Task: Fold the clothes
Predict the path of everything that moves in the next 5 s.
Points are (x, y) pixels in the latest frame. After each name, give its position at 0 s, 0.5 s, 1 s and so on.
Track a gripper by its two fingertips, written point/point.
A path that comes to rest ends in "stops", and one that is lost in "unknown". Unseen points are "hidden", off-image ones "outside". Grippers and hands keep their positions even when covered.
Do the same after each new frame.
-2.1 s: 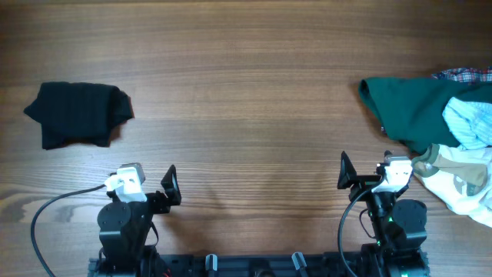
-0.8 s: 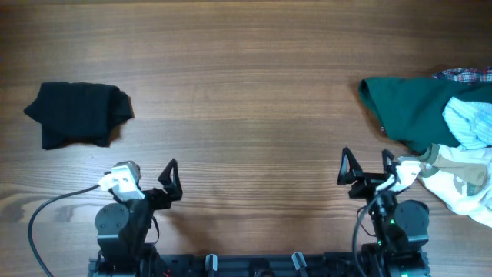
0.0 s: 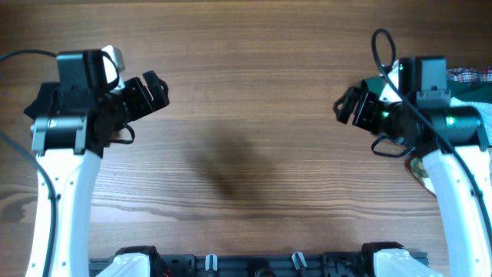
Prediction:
white T-shirt with tan sleeves: (460, 178) (460, 178) (460, 178) (460, 178) (444, 135) (408, 107) (366, 97) (355, 109) (295, 135) stops
robot's left gripper: (129, 104)/(166, 87) (133, 109)/(169, 92) (133, 109)/(169, 92) (133, 109)/(169, 92) (133, 109)/(169, 92) (148, 105)/(170, 95) (239, 116)/(239, 116) (229, 111)/(232, 111) (213, 115)/(234, 115) (224, 129)/(245, 130) (234, 138)/(254, 139)
robot's right gripper: (338, 107)/(374, 123) (459, 130)/(476, 171) (478, 164)/(484, 201) (480, 166)/(481, 180) outside (372, 67)/(372, 67) (359, 65)/(360, 65) (364, 70)/(364, 71) (269, 109)/(273, 111) (310, 93)/(327, 99) (301, 112)/(311, 113)

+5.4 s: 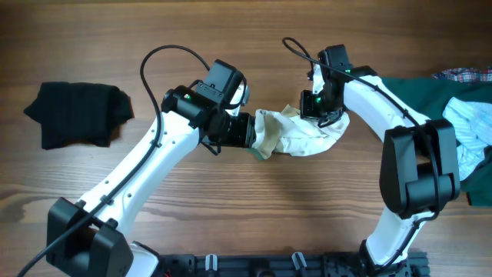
white T-shirt with tan sleeves: (298, 134) (307, 127) (315, 129) (315, 130) (313, 123) (278, 88) (270, 62) (262, 64) (256, 99) (232, 123) (232, 123)
robot's left gripper: (233, 138)/(254, 139) (234, 131)/(260, 133) (284, 121)/(303, 125) (295, 122)/(309, 127) (282, 118)/(282, 118) (232, 55)/(233, 55) (212, 19)/(212, 19) (212, 19)/(212, 19) (205, 89)/(205, 89) (183, 130)/(200, 132) (207, 85)/(207, 85)
robot's right gripper: (303, 116)/(303, 116) (346, 95)/(346, 95) (349, 97)/(350, 97) (347, 100)/(348, 100) (347, 100)/(348, 100) (341, 77)/(341, 77) (329, 45)/(329, 45) (318, 46)/(318, 46) (314, 110)/(315, 110) (314, 125)/(318, 124) (280, 122)/(280, 122)

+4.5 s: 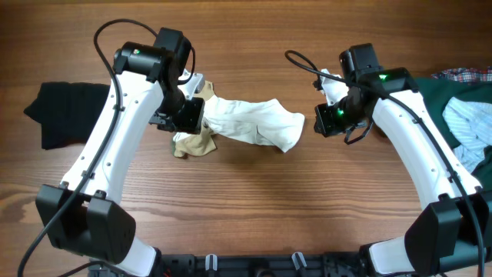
robot's left gripper: (183, 130)/(199, 132) (207, 85)/(207, 85) (204, 98)/(204, 98) (195, 96)/(195, 96) (195, 96)/(195, 96) (194, 84)/(200, 84) (196, 96)/(210, 96) (214, 126)/(226, 128) (222, 157)/(223, 157) (216, 146)/(216, 146) (215, 158)/(215, 158)
robot's right gripper: (315, 127)/(319, 127) (283, 122)/(283, 122) (270, 117)/(270, 117) (274, 122)/(275, 122) (268, 113)/(268, 113) (283, 129)/(283, 129) (288, 128)/(291, 128) (284, 115)/(299, 116) (318, 106)/(329, 110) stops

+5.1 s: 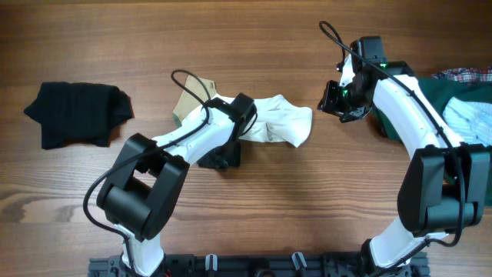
white T-shirt with tan sleeves: (238, 121) (238, 122) (237, 123) (236, 123) (235, 124) (235, 124) (234, 126) (233, 128) (232, 129) (235, 131) (239, 133)
robot's left gripper: (216, 168)/(216, 168) (218, 163)/(218, 163) (218, 148)/(218, 148) (202, 195)/(203, 195) (212, 149)/(215, 149) (209, 159)/(209, 159) (207, 178)/(207, 178) (194, 180)/(194, 180) (202, 128)/(202, 128) (203, 121)/(203, 121) (202, 122)/(202, 122)
robot's right gripper: (319, 107)/(330, 111) (319, 108)/(330, 111) (320, 109)/(330, 113) (320, 110)/(330, 113) (314, 109)/(324, 111) (314, 111)/(324, 113) (314, 113)/(324, 115) (313, 113)/(323, 115) (277, 117)/(282, 116) (259, 128)/(273, 127) (278, 147)/(278, 147)

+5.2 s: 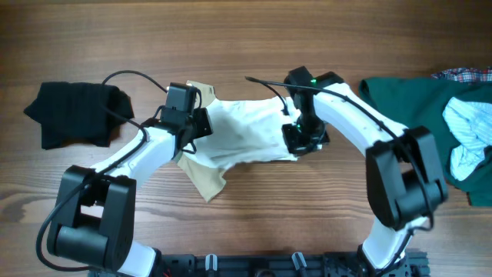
white T-shirt with tan sleeves: (241, 135) (248, 138) (248, 138) (255, 133) (259, 130) (259, 130) (259, 130) (259, 130) (259, 130) (259, 130) (263, 138)
robot's left gripper: (202, 123)/(202, 123) (197, 123)/(208, 120) (203, 111)/(204, 110) (182, 83)/(188, 81) (191, 114)/(195, 113) (191, 158)/(212, 150) (203, 186)/(223, 174) (217, 185)/(219, 184) (219, 177)/(219, 177) stops
robot's right gripper: (296, 155)/(297, 155) (285, 132)/(301, 129) (280, 121)/(282, 121) (289, 106)/(306, 107) (311, 128)/(338, 131) (314, 141)/(349, 150) (303, 150)/(334, 163) (303, 151)/(334, 162) (304, 153)/(330, 161) (293, 153)/(311, 166) (304, 167)/(304, 167)

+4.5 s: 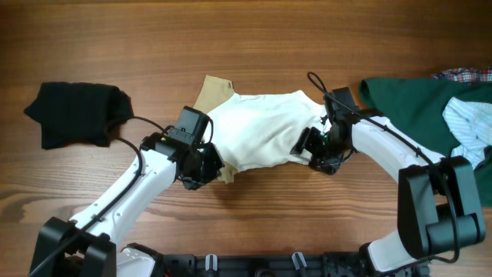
white T-shirt with tan sleeves: (259, 130) (263, 138) (266, 140) (267, 133) stops
robot's left gripper: (219, 174)/(219, 174) (218, 174)/(218, 174) (216, 156)/(216, 156) (213, 132)/(213, 132) (216, 122)/(218, 121) (211, 125)/(213, 123) (224, 140)/(224, 140) (223, 144)/(223, 144) (223, 143)/(224, 143) (224, 125)/(227, 125) (229, 136)/(233, 136)
robot's right gripper: (293, 153)/(311, 166) (304, 167)/(304, 167) (315, 163)/(316, 163) (309, 143)/(309, 143) (299, 120)/(311, 122) (305, 141)/(319, 143) (309, 143)/(328, 148) (329, 138)/(332, 139) (329, 119)/(336, 120) (302, 129)/(307, 129) (302, 134)/(303, 134)

